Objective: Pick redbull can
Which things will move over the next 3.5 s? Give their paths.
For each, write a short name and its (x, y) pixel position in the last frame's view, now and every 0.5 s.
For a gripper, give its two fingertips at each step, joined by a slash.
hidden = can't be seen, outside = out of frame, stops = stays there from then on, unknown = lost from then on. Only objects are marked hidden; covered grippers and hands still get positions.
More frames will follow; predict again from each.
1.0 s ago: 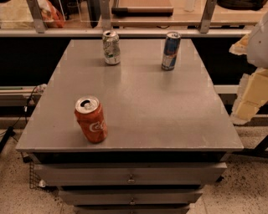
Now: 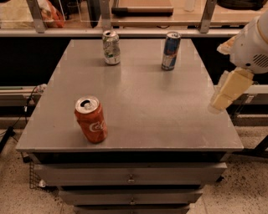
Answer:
robot gripper with yellow fingers: (213, 110)/(219, 49) (199, 97)/(210, 44) (185, 85)/(201, 39) (174, 75)/(195, 36) (169, 69)/(192, 36) (165, 62)/(182, 39) (162, 56)/(171, 42) (160, 52)/(165, 44)

